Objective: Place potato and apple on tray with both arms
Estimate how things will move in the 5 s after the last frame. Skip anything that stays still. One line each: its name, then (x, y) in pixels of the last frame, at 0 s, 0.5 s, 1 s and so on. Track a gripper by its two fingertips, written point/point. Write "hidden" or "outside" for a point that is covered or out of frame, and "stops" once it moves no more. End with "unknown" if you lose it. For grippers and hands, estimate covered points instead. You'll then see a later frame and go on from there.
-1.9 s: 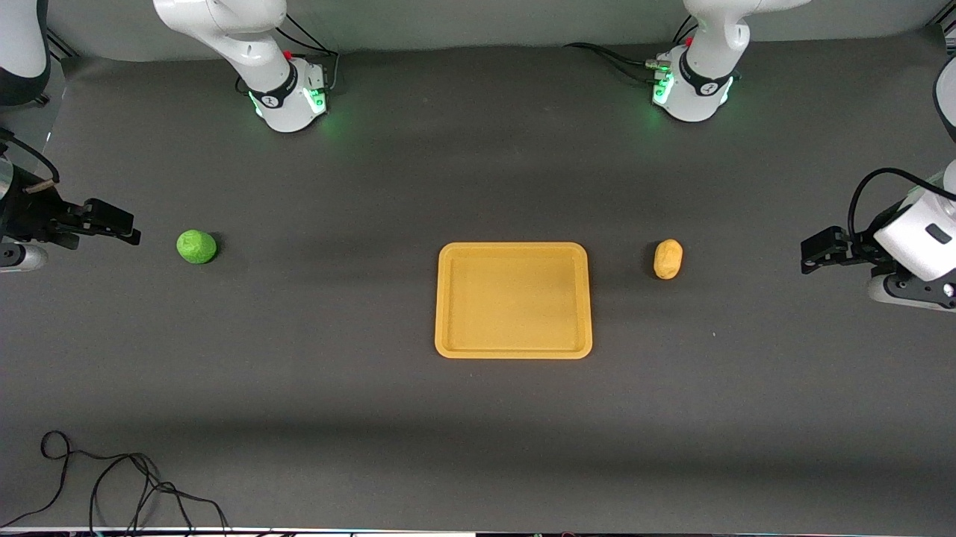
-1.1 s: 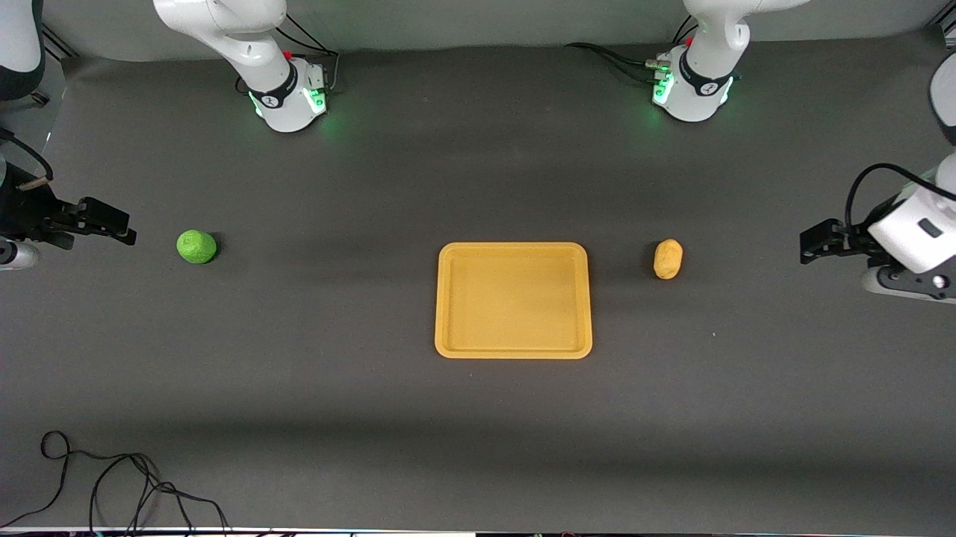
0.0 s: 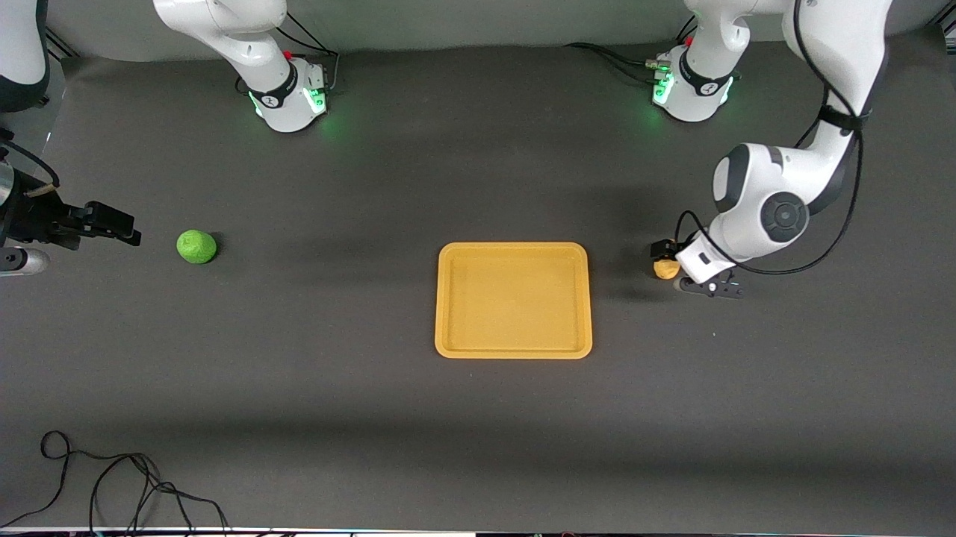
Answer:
green apple: (196, 246) (196, 246) (196, 246) (196, 246) (196, 246) (196, 246) (196, 246) (192, 247) (162, 263) (93, 262) (171, 266)
yellow potato: (668, 258) (663, 259) (656, 265) (649, 274) hidden hidden hidden hidden hidden hidden hidden
robot's left gripper: (657, 258)/(696, 263) (637, 253)/(675, 260) (644, 256)/(669, 261) (636, 276)/(663, 277) (558, 287)/(583, 286) (563, 292)/(588, 291) (556, 298)/(580, 297) (556, 298)/(580, 297) (556, 298)/(581, 297) (555, 298)/(583, 296) (558, 301)/(599, 299)
robot's right gripper: (81, 243)/(137, 240) (54, 251)/(107, 247) (18, 209)/(68, 207) (71, 187)/(115, 183) (125, 218)/(165, 215) (146, 241)/(184, 239) (165, 248)/(201, 244) (176, 246)/(207, 243) (156, 265)/(184, 260) (71, 265)/(107, 256) (128, 283)/(167, 275)

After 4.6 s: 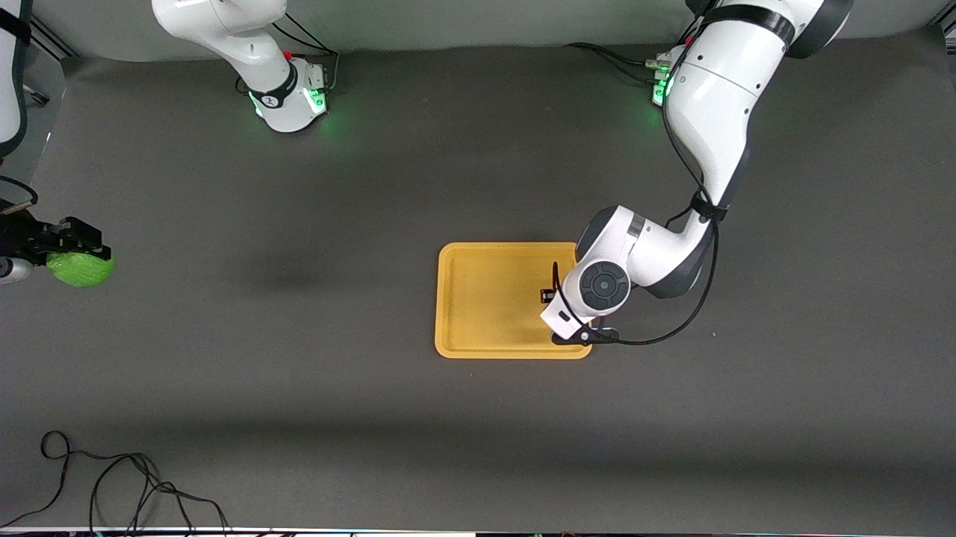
green apple: (81, 261) (189, 267) (296, 272) (412, 260) (510, 239) (506, 288) (506, 297) stops
robot's left gripper: (553, 298)/(586, 296) (567, 303)/(609, 300) (685, 283)/(738, 283) (795, 249)/(855, 258) (802, 242)/(864, 251) (807, 220)/(868, 229) (816, 226)/(877, 235) (814, 230)/(875, 238) (816, 231)/(877, 238) (814, 232)/(874, 239) (807, 240)/(866, 248)
robot's right gripper: (70, 264)/(108, 255) (140, 286)/(179, 279) (229, 290)/(268, 287) (409, 252)/(446, 255) (493, 238)/(527, 241) (489, 287)/(519, 292) (492, 291)/(520, 296) (490, 283)/(529, 290) (453, 232)/(503, 240) (295, 221)/(352, 226) (140, 217)/(195, 218)

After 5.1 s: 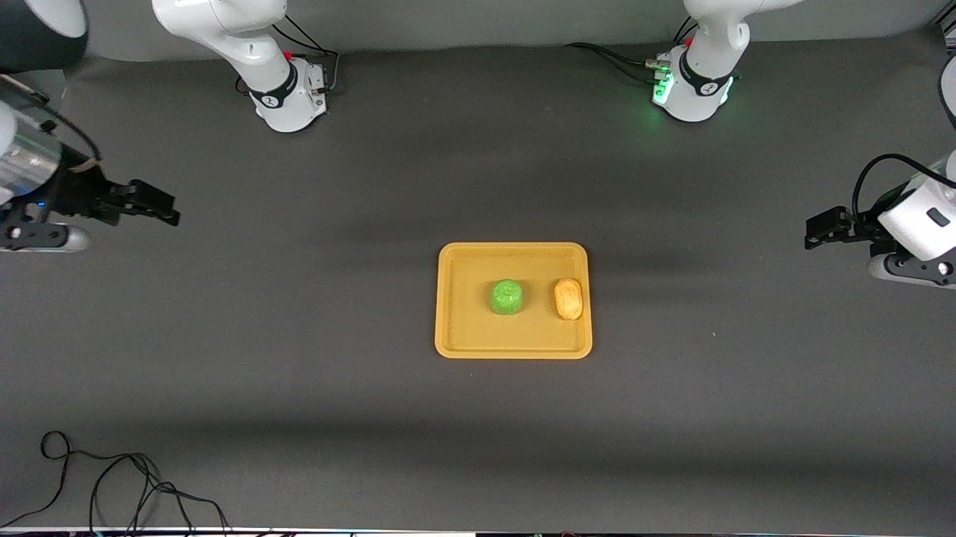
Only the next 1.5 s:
robot's left gripper: (809, 243)/(870, 251) (822, 239)/(884, 247) stops
robot's right gripper: (122, 220)/(177, 220) (91, 236)/(144, 236) (86, 234)/(139, 233) (80, 226)/(136, 225)

